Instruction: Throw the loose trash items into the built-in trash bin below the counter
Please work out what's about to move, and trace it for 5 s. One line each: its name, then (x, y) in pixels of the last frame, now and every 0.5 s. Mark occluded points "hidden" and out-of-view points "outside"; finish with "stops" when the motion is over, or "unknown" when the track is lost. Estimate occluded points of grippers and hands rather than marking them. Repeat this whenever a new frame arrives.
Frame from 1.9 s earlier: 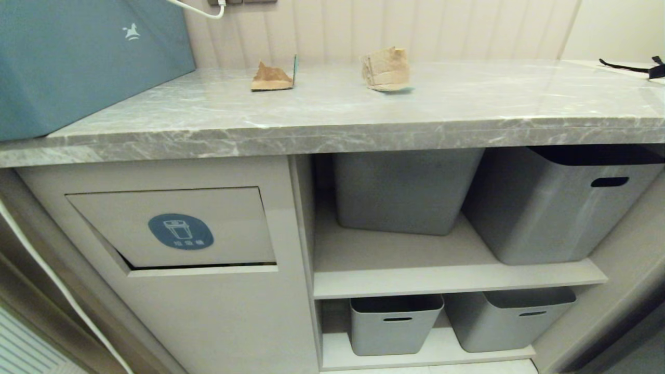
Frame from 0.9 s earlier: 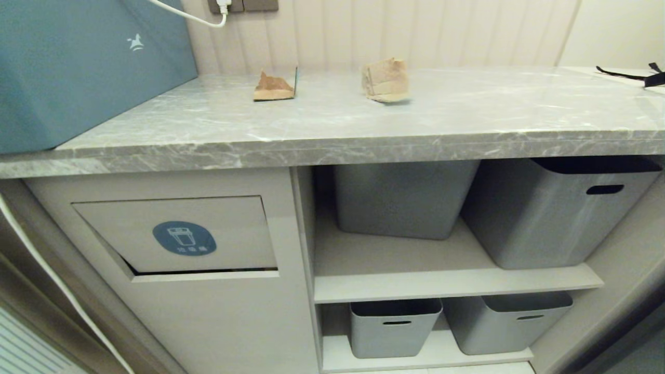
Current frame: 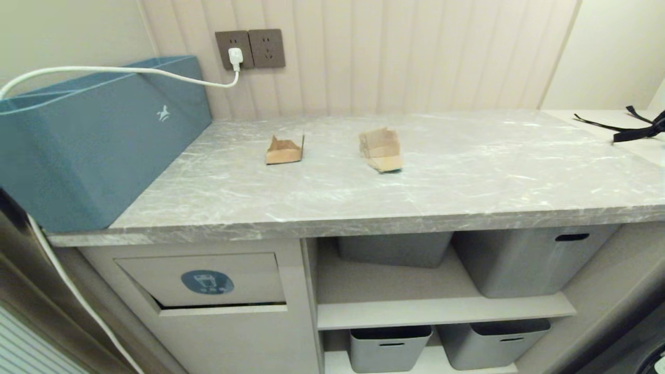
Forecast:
brown and teal cardboard scrap: (285, 151) (289, 179) (293, 205) (295, 214) (295, 215) (295, 215) (295, 215) (295, 215) (295, 215) hidden hidden
trash bin flap with blue sticker: (205, 280) (216, 300) (225, 318) (228, 323) stops
robot's left gripper: outside outside outside outside (67, 230) (241, 197) (294, 173) (298, 189) (299, 199) (300, 204) (302, 208)

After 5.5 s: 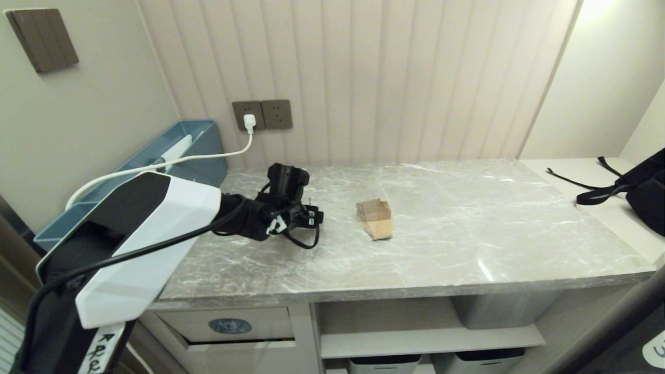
brown and teal cardboard scrap: hidden hidden (290, 211) (284, 192) (237, 193) (130, 266) (75, 337) hidden hidden hidden hidden
robot's left gripper: (302, 208) (298, 203) (296, 207) (289, 187) (238, 184) (109, 279) (51, 343) outside outside stops

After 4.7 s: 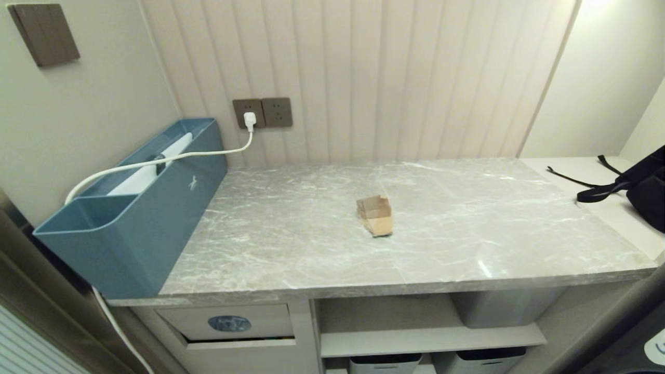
brown and teal cardboard scrap: hidden hidden hidden hidden hidden (21, 369) (84, 331) (172, 292) (196, 259) (205, 254) (213, 248)
trash bin flap with blue sticker: (228, 322) (220, 308) (210, 289) (198, 267) (189, 250) (180, 234) (178, 229) (178, 229) (178, 227) (178, 222) (178, 217)
robot's left gripper: outside outside outside outside outside outside (74, 321) (165, 291) (188, 252) (200, 253) (209, 245)

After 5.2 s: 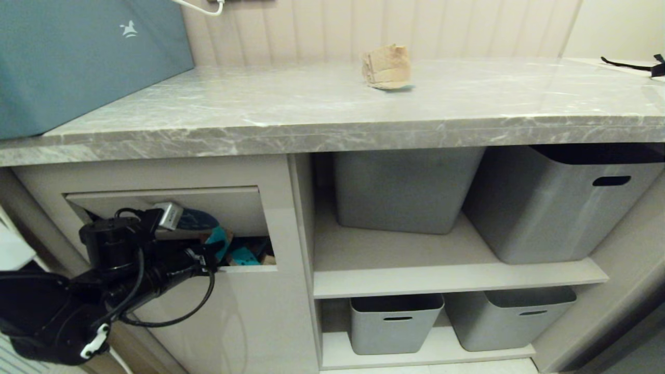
trash bin flap with blue sticker: (178, 215) (176, 209) (173, 203) (172, 199) (178, 219) stops
robot's left gripper: (211, 243) (214, 239) (215, 233) (211, 233) (195, 242) (189, 254) (190, 259) (196, 264) (207, 268) (214, 260) (220, 253)

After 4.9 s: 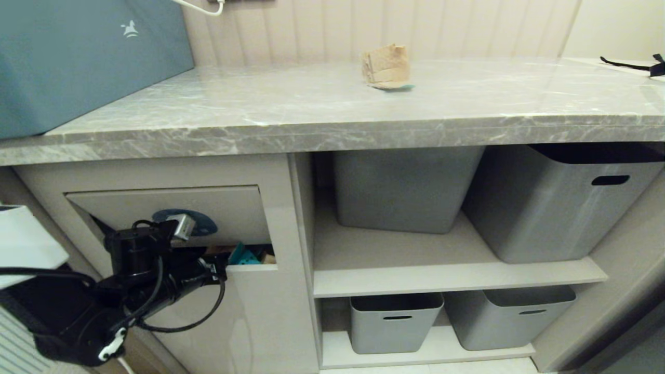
trash bin flap with blue sticker: (178, 219) (175, 209) (171, 200) (170, 195) (173, 202) (175, 206) (174, 204) (173, 203) (176, 215) (178, 227) (178, 226)
robot's left gripper: (219, 255) (221, 246) (214, 235) (214, 229) (220, 241) (238, 246) (247, 243) (245, 237) (223, 245) (196, 258) (191, 298)

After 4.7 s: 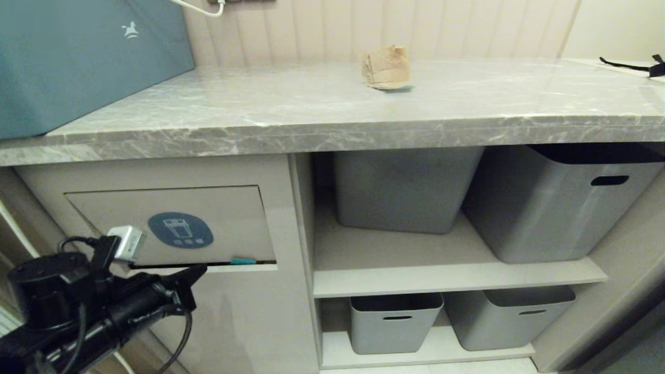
trash bin flap with blue sticker: (178, 226) (178, 226) (178, 226) (177, 214) (175, 207) (178, 217) (178, 229) stops
robot's left gripper: (190, 269) (199, 296) (230, 265) (245, 247) (247, 240) (238, 249) (219, 271) (180, 306) (98, 338) outside outside

